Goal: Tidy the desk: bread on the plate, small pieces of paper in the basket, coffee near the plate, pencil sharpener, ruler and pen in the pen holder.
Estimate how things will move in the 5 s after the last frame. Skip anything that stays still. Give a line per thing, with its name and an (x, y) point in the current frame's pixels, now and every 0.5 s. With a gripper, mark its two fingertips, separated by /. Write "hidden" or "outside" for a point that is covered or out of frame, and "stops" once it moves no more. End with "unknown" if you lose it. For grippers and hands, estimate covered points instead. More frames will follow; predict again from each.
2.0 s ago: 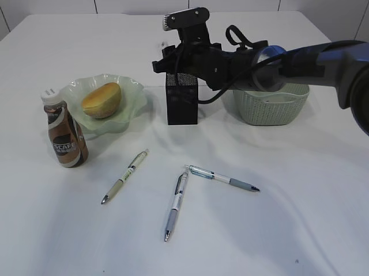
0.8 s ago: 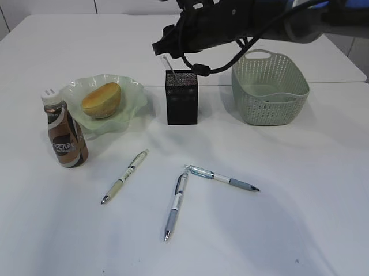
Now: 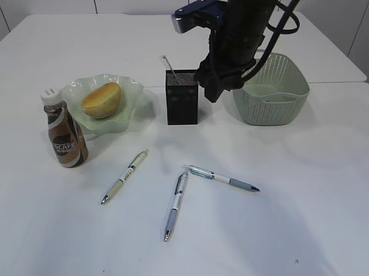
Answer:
robot's right gripper: (210, 98)/(223, 87) (211, 104)/(225, 94) (240, 159)/(246, 143) (225, 166)/(229, 151) (219, 167)/(222, 153) (217, 170)/(220, 157) (213, 178)/(217, 163) (215, 183)/(219, 168) (215, 183)/(219, 168) stops

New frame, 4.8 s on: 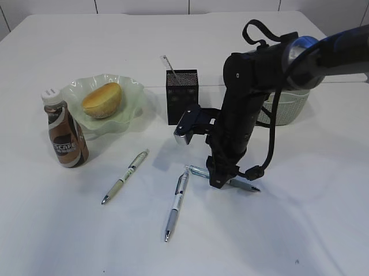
blue pen with teal grip: (222, 178) (222, 178) (222, 178) (222, 179) (221, 177) (219, 169) (202, 143) (195, 122) (190, 101) (185, 80) (181, 55)
robot's right gripper: (215, 184)/(219, 169) (216, 186)/(220, 171) (217, 186)/(220, 173) (218, 184)/(220, 176) (218, 182)/(219, 178) (216, 174)/(217, 170) (200, 145)/(203, 142) (188, 125)/(191, 122) (188, 115)/(192, 113) (182, 80)/(187, 79) (180, 61)/(184, 59)

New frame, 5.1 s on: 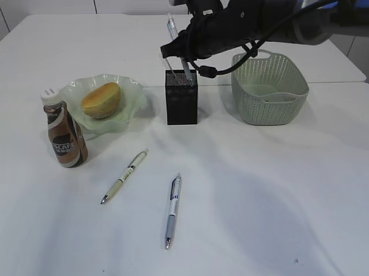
blue pen with teal grip: (181, 51) (186, 32) (191, 32) (187, 48) (181, 53) (180, 58) (181, 62) (181, 64) (181, 64) hidden hidden
robot's right gripper: (180, 53)/(184, 52) (189, 37)/(194, 36) (191, 36)/(196, 35) (190, 48)/(195, 47) (181, 51)/(186, 50) (181, 57)/(186, 56) (181, 60)/(186, 59) (181, 64)/(186, 62) (179, 62)/(188, 59) (178, 62)/(188, 59) (178, 49)/(189, 46)

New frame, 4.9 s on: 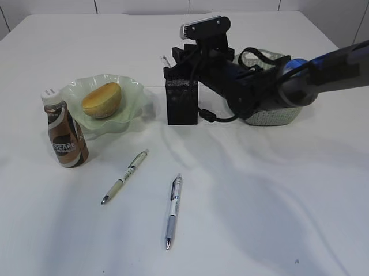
robot's right gripper: (178, 55)/(189, 51) (184, 28)/(196, 26) (201, 11)/(214, 12) (196, 64)/(220, 71) (197, 89)/(224, 98) (187, 140)/(213, 145) (176, 172)/(200, 177) (163, 194)/(187, 196) (163, 202)/(187, 202) (164, 209)/(187, 209) (169, 211)/(189, 211)

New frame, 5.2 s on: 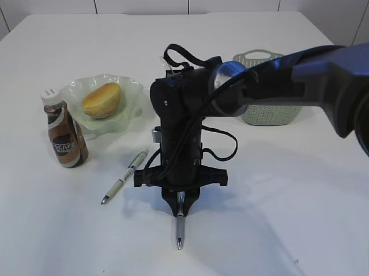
white pen with grey grip: (180, 211) (186, 204) (190, 190) (187, 128) (185, 74) (182, 62) (178, 50) (175, 41) (173, 34) (171, 37) (170, 49)
robot's right gripper: (175, 211)/(184, 211) (182, 212)/(187, 211) (187, 194)/(192, 193) (184, 136)/(189, 135) (182, 71)/(187, 70) (190, 47)/(194, 46) (196, 25)/(200, 23) (178, 49)/(181, 47) (176, 36)/(179, 34) (174, 45)/(177, 43) (172, 49)/(175, 48)

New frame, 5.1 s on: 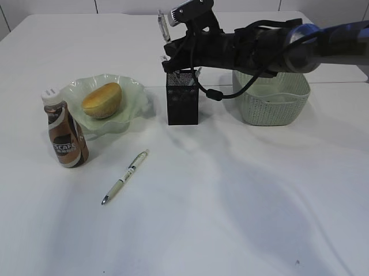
white pen with grey grip: (171, 48) (182, 51) (180, 53) (178, 67) (176, 81) (174, 90) stops
robot's left gripper: outside outside outside outside outside outside outside (8, 76)/(34, 81) (58, 92)/(81, 99) (88, 133)/(108, 142) (114, 139)/(131, 149)
robot's right gripper: (173, 48)/(176, 47) (181, 49)/(184, 47) (180, 51)/(184, 50) (177, 58)/(184, 56) (171, 76)/(180, 71) (158, 55)/(166, 49) (147, 33)/(156, 27) (140, 3)/outside outside outside outside

